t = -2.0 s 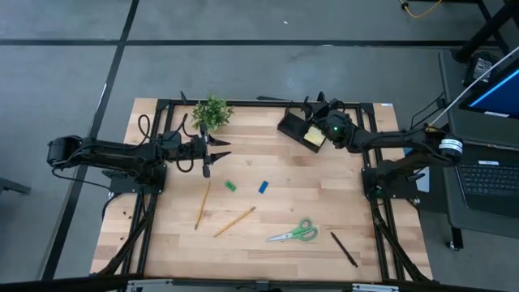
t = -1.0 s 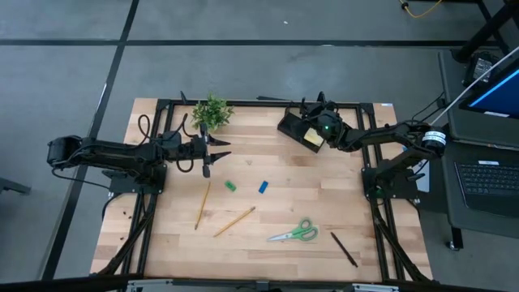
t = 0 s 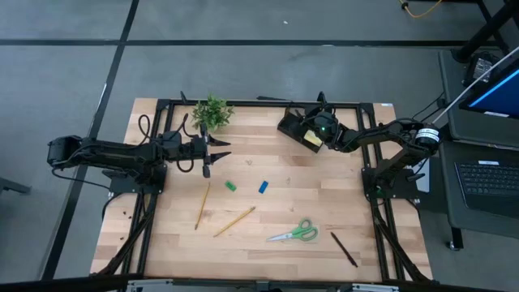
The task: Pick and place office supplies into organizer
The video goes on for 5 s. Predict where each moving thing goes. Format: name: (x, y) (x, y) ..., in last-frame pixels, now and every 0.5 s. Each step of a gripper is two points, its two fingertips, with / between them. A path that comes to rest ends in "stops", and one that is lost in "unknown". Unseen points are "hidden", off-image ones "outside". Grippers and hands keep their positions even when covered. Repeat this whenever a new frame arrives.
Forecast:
robot's left gripper: (231, 145)/(231, 152) (231, 145)/(231, 152) (231, 145)/(231, 152) (232, 151)/(232, 159) (222, 167)/(223, 174) (207, 191)/(208, 198) (197, 211)/(200, 216) (198, 203)/(203, 207) (200, 202)/(205, 206) (199, 205)/(205, 207) (199, 213)/(205, 216)
robot's right gripper: (295, 110)/(302, 106) (294, 107)/(301, 103) (291, 108)/(291, 108) (278, 123)/(278, 122) (272, 129)/(272, 129) stops

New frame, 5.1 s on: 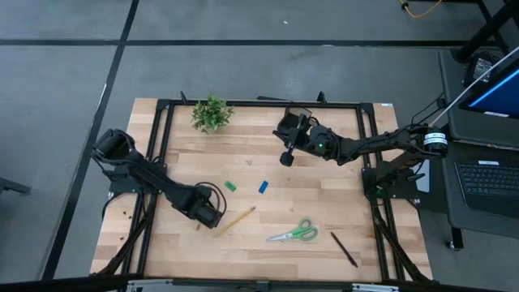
yellow pencil: (204, 206) (204, 206) (204, 206) (203, 206) (205, 199) (215, 183) (226, 171) (245, 166) (253, 164) (255, 162) (257, 160)
robot's left gripper: (200, 213)/(205, 216) (199, 214)/(204, 217) (199, 214)/(202, 216) (200, 214)/(202, 215) (200, 207)/(201, 208) (212, 186)/(213, 187) (226, 172)/(227, 173) (248, 164)/(249, 165) (254, 163)/(255, 165) (256, 161)/(257, 163) (257, 159)/(257, 160)
robot's right gripper: (273, 133)/(273, 132) (273, 133)/(273, 132) (273, 133)/(273, 132) (273, 133)/(273, 132) (273, 133)/(273, 132) (270, 136)/(270, 135) (266, 154)/(266, 154) (266, 162)/(266, 159) (266, 162)/(265, 154) stops

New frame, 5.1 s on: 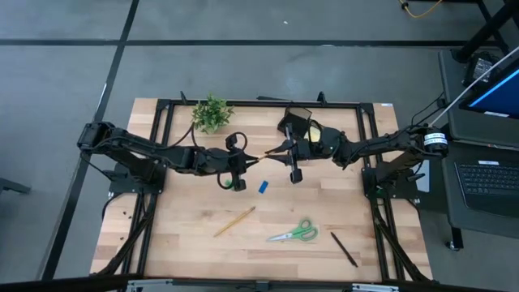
yellow pencil: (257, 160) (266, 143) (275, 127) (284, 112) (292, 102) (297, 102) (299, 105) hidden hidden hidden hidden
robot's left gripper: (258, 159)/(258, 160) (257, 158)/(258, 162) (247, 150)/(249, 156) (239, 148)/(241, 153) stops
robot's right gripper: (266, 157)/(266, 155) (265, 155)/(265, 154) (265, 140)/(266, 138) (282, 105)/(282, 105) (287, 96)/(288, 95) (295, 93)/(297, 92) (300, 93)/(301, 93) (304, 98)/(305, 98) (304, 104)/(306, 102) (302, 105)/(304, 104) (299, 102)/(301, 100)

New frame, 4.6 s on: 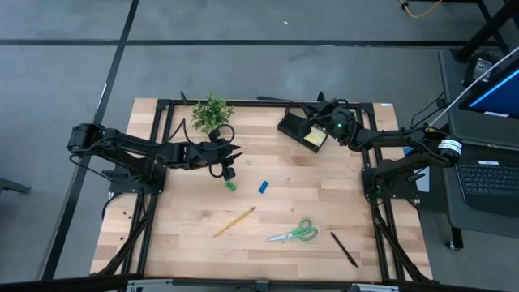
robot's left gripper: (240, 148)/(242, 153) (240, 148)/(242, 153) (244, 150)/(245, 155) (248, 153)/(248, 159) (249, 157)/(249, 162) (247, 160)/(248, 165) (248, 160)/(248, 165) (248, 158)/(248, 164) (247, 158)/(248, 164) (244, 162)/(244, 168) (244, 162)/(244, 168)
robot's right gripper: (301, 105)/(303, 104) (298, 101)/(300, 99) (286, 115)/(286, 114) (286, 129)/(286, 129) (296, 157)/(296, 157) (290, 174)/(290, 173) (289, 174)/(289, 174) (286, 174)/(286, 174) (287, 179)/(284, 175) (289, 185)/(285, 180) (288, 186)/(284, 181)

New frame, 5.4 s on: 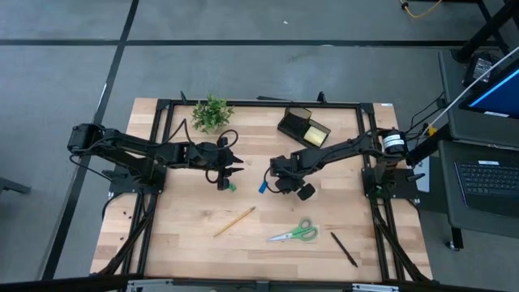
robot's right gripper: (289, 186)/(285, 181) (291, 185)/(287, 180) (290, 182)/(288, 180) (285, 179)/(283, 175) (283, 171)/(281, 167) (284, 144)/(282, 140) (288, 133)/(288, 129) (287, 133)/(287, 129) (288, 131)/(287, 127) stops

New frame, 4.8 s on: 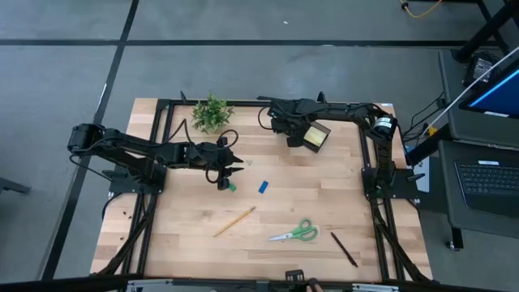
robot's left gripper: (243, 162)/(244, 168) (243, 162)/(244, 168) (243, 162)/(244, 168) (243, 162)/(244, 168) (244, 164)/(244, 170) (226, 174)/(226, 181) (221, 178)/(220, 183) (229, 179)/(226, 188) (231, 181)/(227, 189) stops
robot's right gripper: (289, 129)/(289, 125) (290, 129)/(289, 125) (290, 131)/(289, 123) (289, 129)/(289, 128) (283, 131)/(283, 130) (277, 161)/(277, 160) (269, 168)/(269, 167) (266, 170)/(266, 170) stops

